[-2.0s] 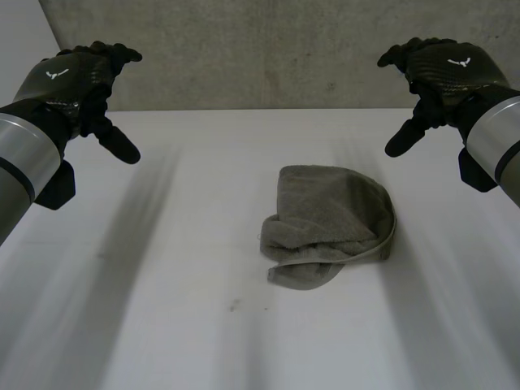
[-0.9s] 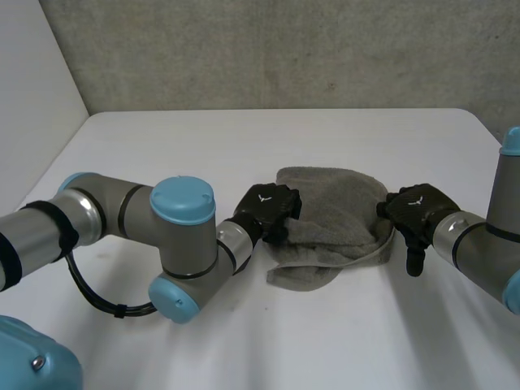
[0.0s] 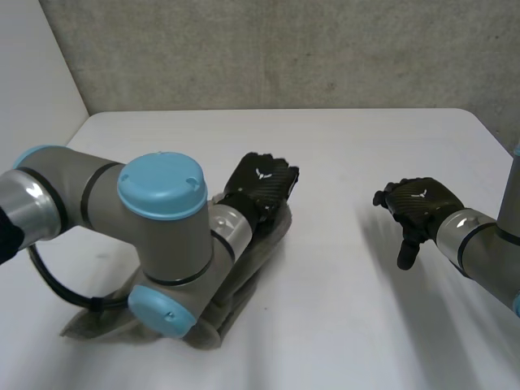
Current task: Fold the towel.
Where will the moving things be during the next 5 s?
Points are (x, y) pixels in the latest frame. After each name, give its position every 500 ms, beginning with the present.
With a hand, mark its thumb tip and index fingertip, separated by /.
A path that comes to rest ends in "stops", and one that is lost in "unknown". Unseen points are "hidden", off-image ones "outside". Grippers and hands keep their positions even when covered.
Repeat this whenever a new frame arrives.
grey towel: (195, 280) (199, 275) (197, 275) (199, 273) (260, 243) (336, 206) (343, 197) (359, 202) (264, 197) (238, 235) (218, 264)
left robot hand: (275, 223)/(286, 203) (196, 211)/(223, 131) (127, 328)/(153, 253) (154, 317)/(169, 290) (185, 270)/(201, 228) (217, 213)/(237, 140) (289, 221)/(310, 171) (314, 223)/(323, 191) (175, 169)/(187, 146) (194, 217)/(215, 177) (216, 256)/(242, 208)
right robot hand: (403, 266)/(375, 203) (390, 259)/(358, 194) (283, 242)/(232, 193) (258, 229)/(230, 203) (288, 209)/(267, 185) (331, 188)/(315, 161) (359, 169)/(342, 138) (388, 150)/(364, 106) (333, 192)/(323, 163) (325, 226)/(312, 198) (319, 253)/(302, 225)

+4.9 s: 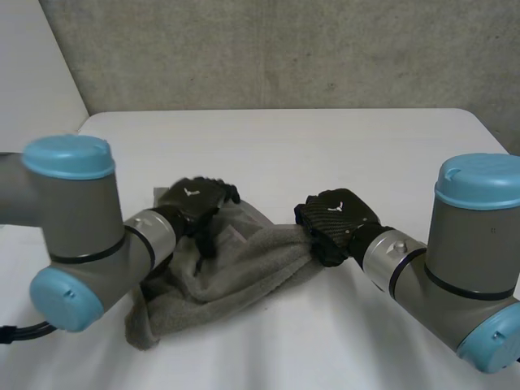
grey towel: (218, 265) (218, 260) (325, 81) (336, 131) (348, 180) (325, 208) (277, 219) (275, 182) (275, 145) (269, 172) (256, 177)
left robot hand: (210, 255)/(238, 202) (240, 259)/(258, 232) outside outside outside (253, 223)/(259, 190) (187, 208)/(195, 193) (176, 178)/(187, 158) (167, 124)/(178, 100) (152, 134)/(162, 113) (153, 135)/(164, 114)
right robot hand: (318, 253)/(302, 226) (320, 250)/(302, 223) outside outside outside (346, 189)/(328, 156) (331, 227)/(310, 200) (311, 197)/(293, 174) (319, 174)/(306, 142) (353, 240)/(341, 190) (333, 255)/(325, 204)

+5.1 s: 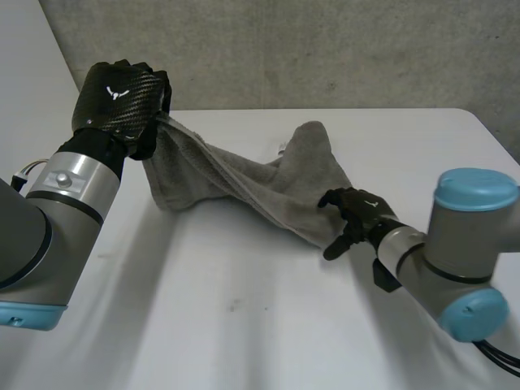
grey towel: (253, 177) (253, 163) (314, 220) (306, 184) (275, 152) (272, 193) (269, 192) (259, 189) (247, 183) (270, 199) (299, 194)
left robot hand: (154, 135)/(165, 114) (149, 127)/(159, 109) (166, 197)/(176, 178) (173, 152)/(182, 133) (149, 142)/(155, 125) (143, 184)/(149, 168) (124, 177)/(131, 160) (114, 174)/(121, 158) (112, 174)/(119, 158) (128, 190)/(135, 174) (147, 178)/(155, 161)
right robot hand: (327, 256)/(319, 205) (377, 169)/(369, 146) (388, 231)/(368, 206) (372, 168)/(358, 145) (337, 194)/(315, 167) (346, 231)/(323, 178) (355, 252)/(344, 212) (336, 245)/(330, 210) (329, 194)/(325, 166) (372, 201)/(360, 177) (415, 217)/(393, 193)

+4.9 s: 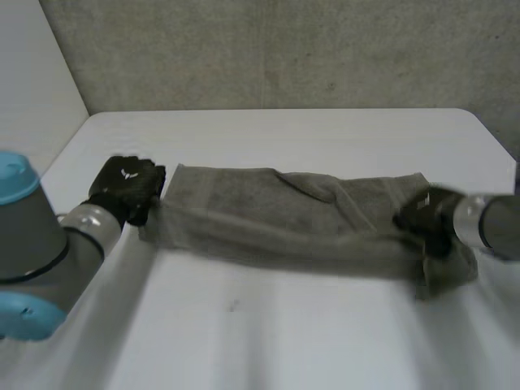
grey towel: (307, 224) (268, 75) (288, 214) (287, 213) (285, 211) (286, 210) (290, 212) (294, 214) (292, 198) (282, 156) (272, 114)
left robot hand: (149, 211)/(158, 195) (136, 47)/(145, 23) (158, 210)/(167, 193) (154, 207)/(162, 191) (149, 205)/(157, 189) (143, 203)/(151, 188) (134, 203)/(143, 187) (125, 203)/(135, 187) (121, 194)/(131, 178) (127, 170)/(135, 155) (132, 146)/(138, 132)
right robot hand: (421, 245)/(398, 223) (393, 104)/(372, 76) (401, 248)/(364, 211) (402, 253)/(382, 210) (402, 259)/(401, 209) (412, 262)/(417, 211) (435, 261)/(430, 219) (459, 259)/(442, 227) (462, 242)/(439, 217) (433, 202)/(410, 180) (405, 163)/(382, 143)

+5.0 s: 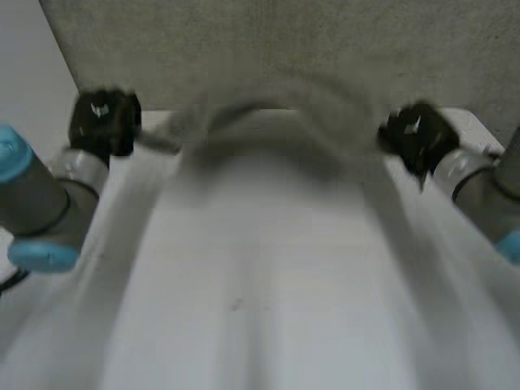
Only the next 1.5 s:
grey towel: (272, 114) (271, 193) (278, 253) (284, 234)
left robot hand: (132, 146)/(138, 132) (121, 206)/(128, 193) (97, 286)/(109, 271) (127, 202)/(138, 185)
right robot hand: (405, 163)/(382, 143) (409, 248)/(400, 216) (461, 314)/(436, 294) (439, 219)/(417, 197)

